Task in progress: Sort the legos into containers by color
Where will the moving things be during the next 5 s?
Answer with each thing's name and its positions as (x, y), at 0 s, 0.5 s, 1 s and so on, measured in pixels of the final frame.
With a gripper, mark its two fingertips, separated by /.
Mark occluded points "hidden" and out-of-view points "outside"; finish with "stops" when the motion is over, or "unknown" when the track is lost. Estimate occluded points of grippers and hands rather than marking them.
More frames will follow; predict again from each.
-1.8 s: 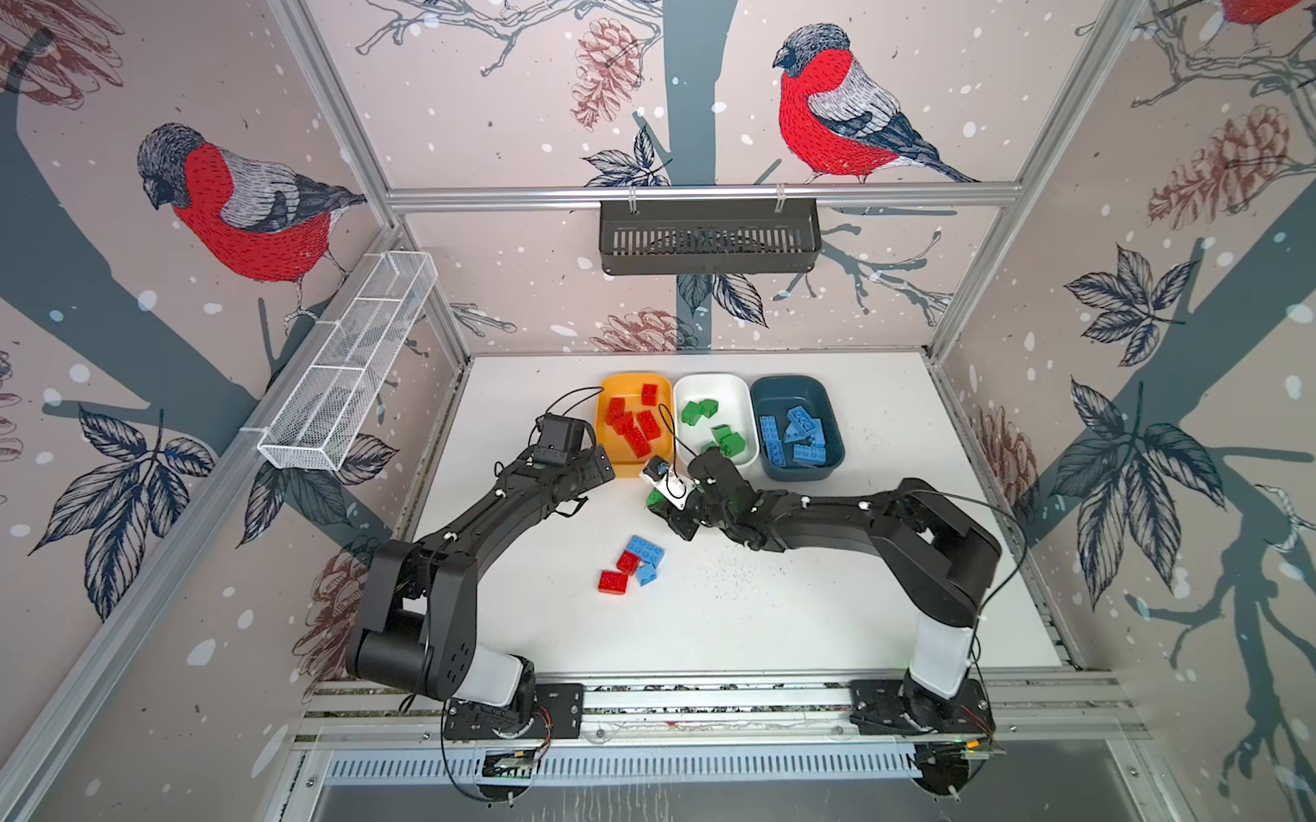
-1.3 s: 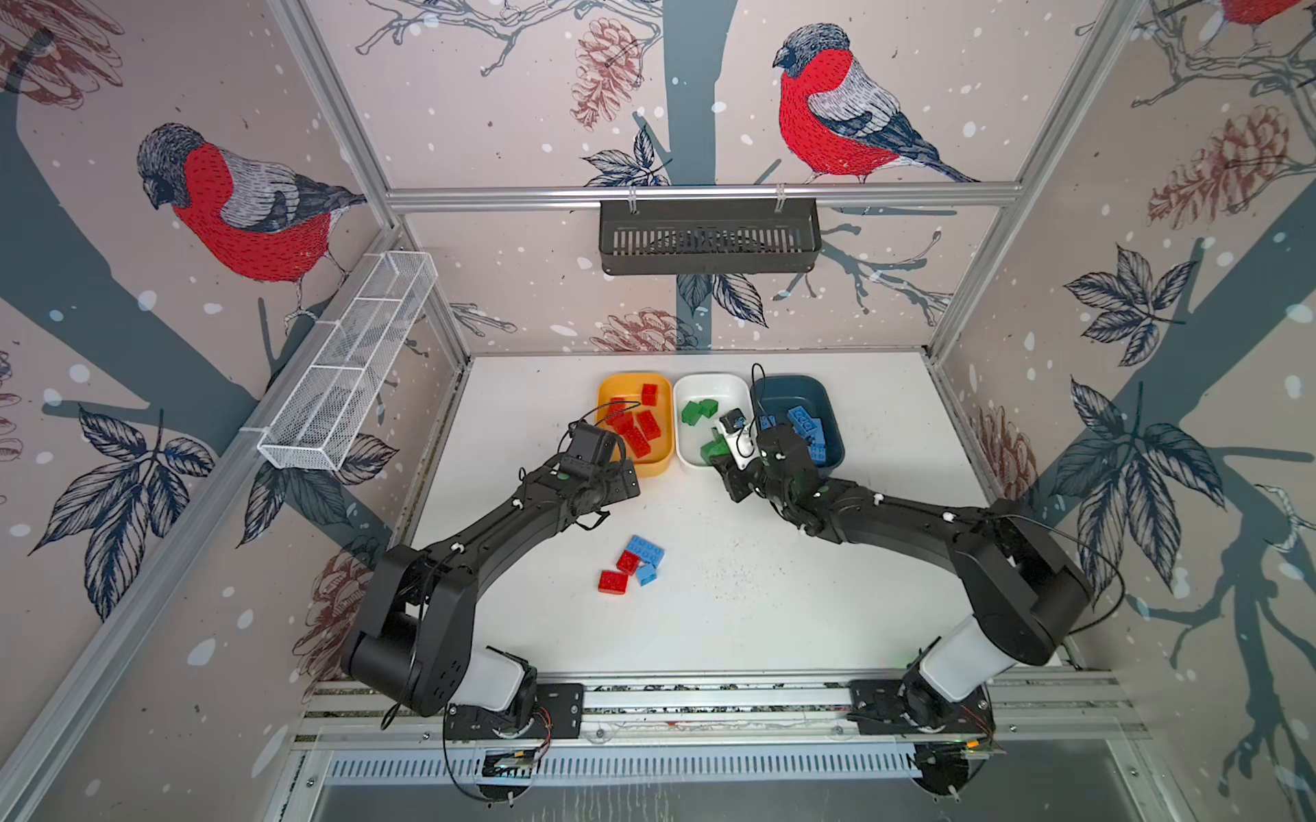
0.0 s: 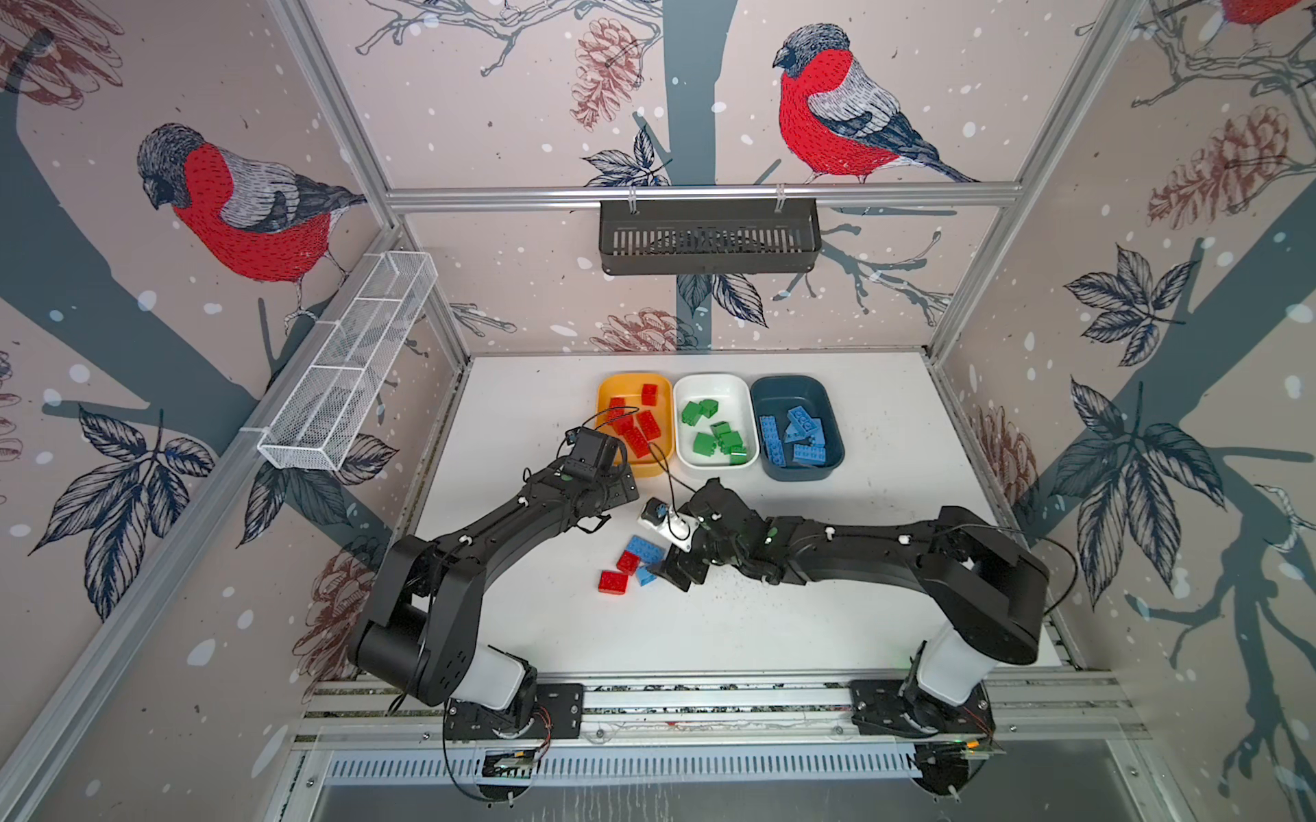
long blue lego brick: (644, 549) (644, 549) hidden hidden (679, 528) stops
small blue lego brick: (646, 573) (645, 576) (642, 580) hidden (685, 543) (686, 543) (687, 545) hidden hidden hidden hidden
left gripper: (637, 497)/(627, 469) (634, 498)/(625, 472) (633, 506)/(625, 479) (643, 536)/(637, 506) (639, 581)/(649, 557) (623, 589)/(648, 583) (634, 545)/(646, 532) (648, 460)/(647, 440) (652, 426)/(655, 402) (656, 431)/(653, 401) (652, 437)/(646, 407)
right gripper: (658, 577)/(670, 549) (643, 596)/(649, 568) (654, 583)/(656, 563) (682, 564)/(683, 543) (691, 560)/(694, 540) (687, 559)/(695, 539) (681, 555)/(694, 539) (674, 549)/(689, 536) (669, 544)/(684, 534) (681, 544)/(694, 535) (721, 512)/(735, 504)

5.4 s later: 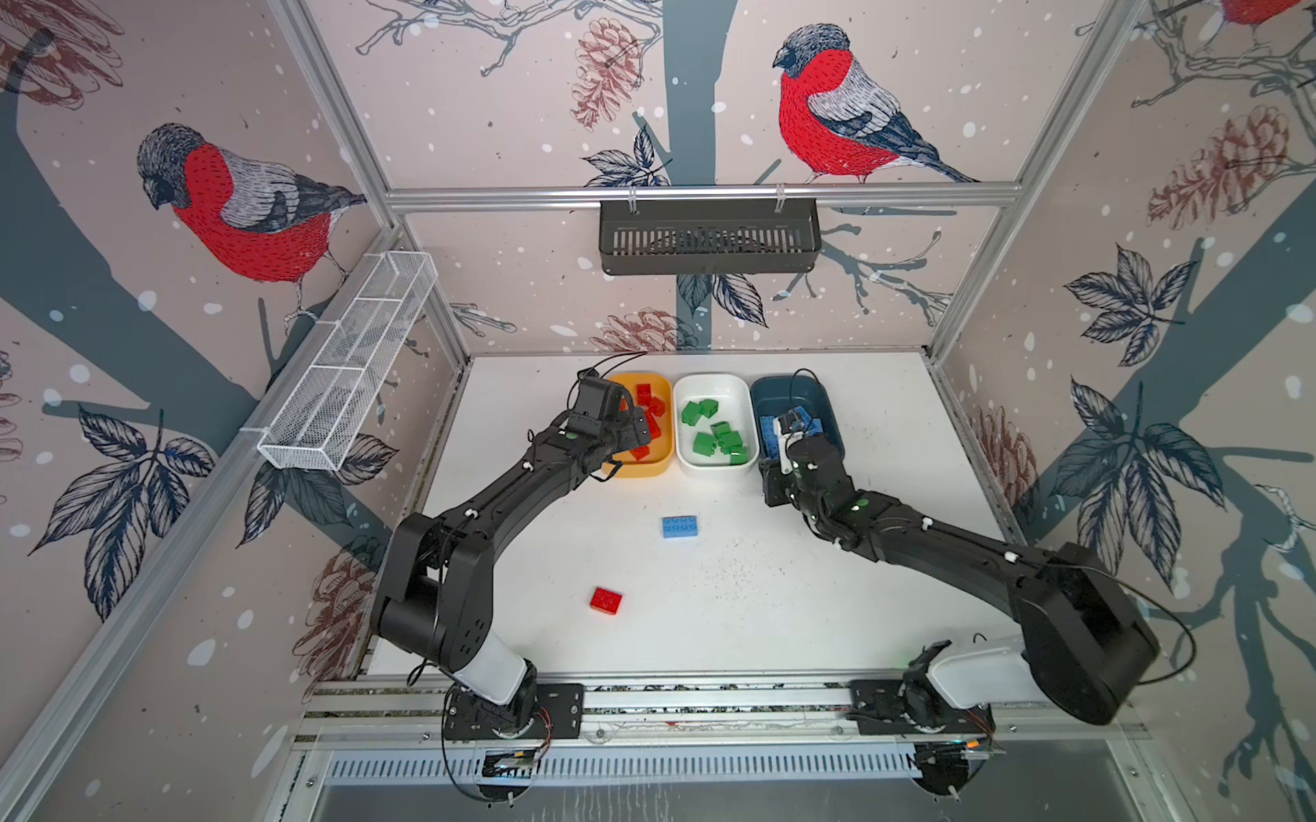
left gripper: (648, 442)/(642, 413) (646, 446)/(639, 417) (633, 477)/(625, 446) (621, 553)/(629, 528) (610, 613)/(642, 600) (609, 617)/(640, 607) (610, 614)/(637, 608) (619, 581)/(641, 573) (634, 502)/(648, 489) (650, 423)/(656, 405) (637, 435)/(637, 412)
right gripper: (765, 466)/(779, 460) (783, 427)/(796, 421) (769, 413)/(787, 407) (750, 427)/(772, 415) (732, 441)/(757, 427) (732, 438)/(758, 426) (739, 440)/(761, 427) (736, 448)/(759, 435) (726, 467)/(751, 455) (716, 487)/(742, 475) (695, 514)/(715, 494)

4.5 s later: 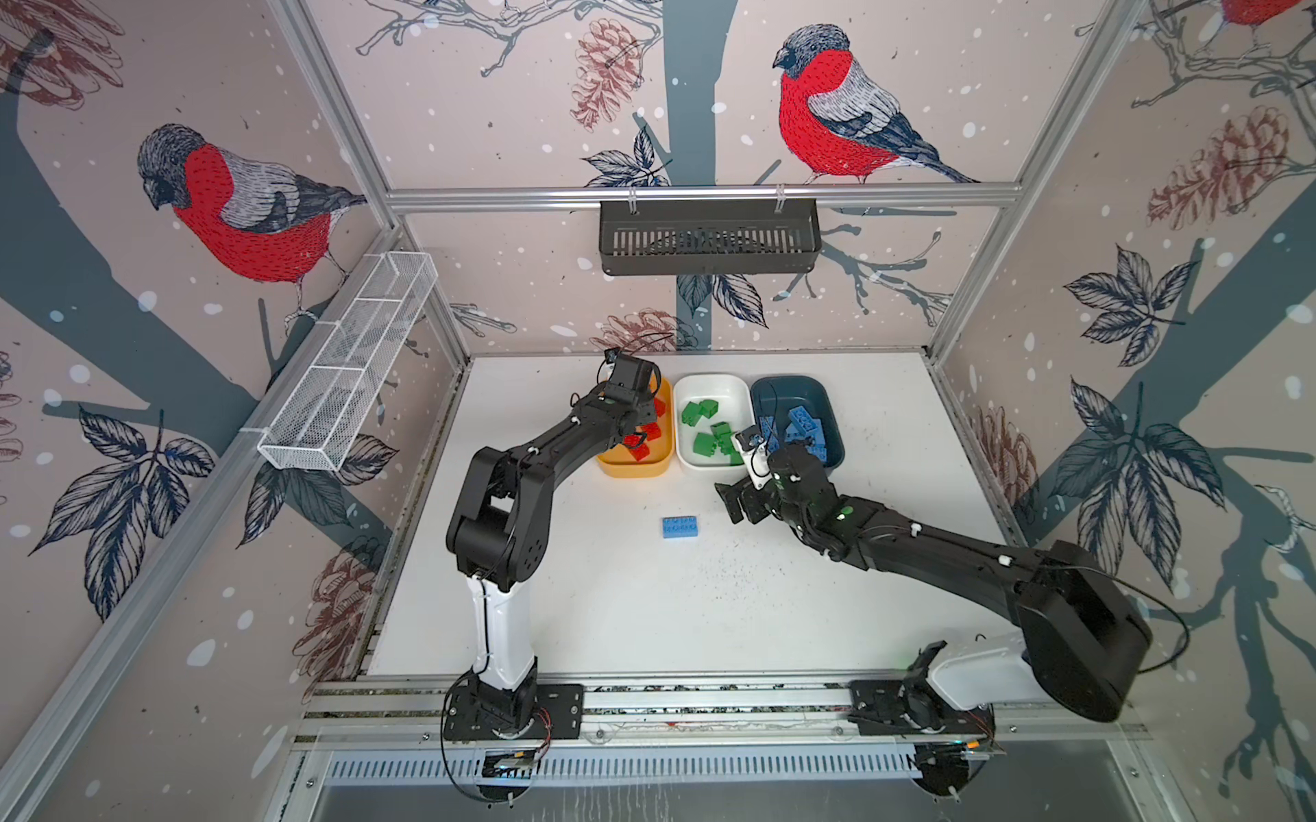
long blue lego brick: (679, 526) (679, 526) (679, 526) (679, 526) hidden (728, 487) (749, 450) (769, 414) stops
left gripper: (650, 423)/(656, 405) (637, 435)/(637, 412) (624, 446)/(619, 420) (614, 456)/(607, 427) (621, 456)/(614, 427) (639, 457)/(631, 428) (657, 461)/(651, 430) (675, 464)/(671, 431) (625, 457)/(613, 427) (567, 470)/(546, 443) (544, 492)/(521, 465)
right gripper: (716, 487)/(742, 475) (695, 514)/(715, 494) (674, 541)/(688, 514) (665, 539)/(677, 518) (686, 524)/(698, 508) (721, 492)/(734, 474) (746, 449)/(753, 428) (770, 405)/(771, 381) (812, 434)/(813, 399) (859, 479)/(871, 443) (877, 501)/(894, 467)

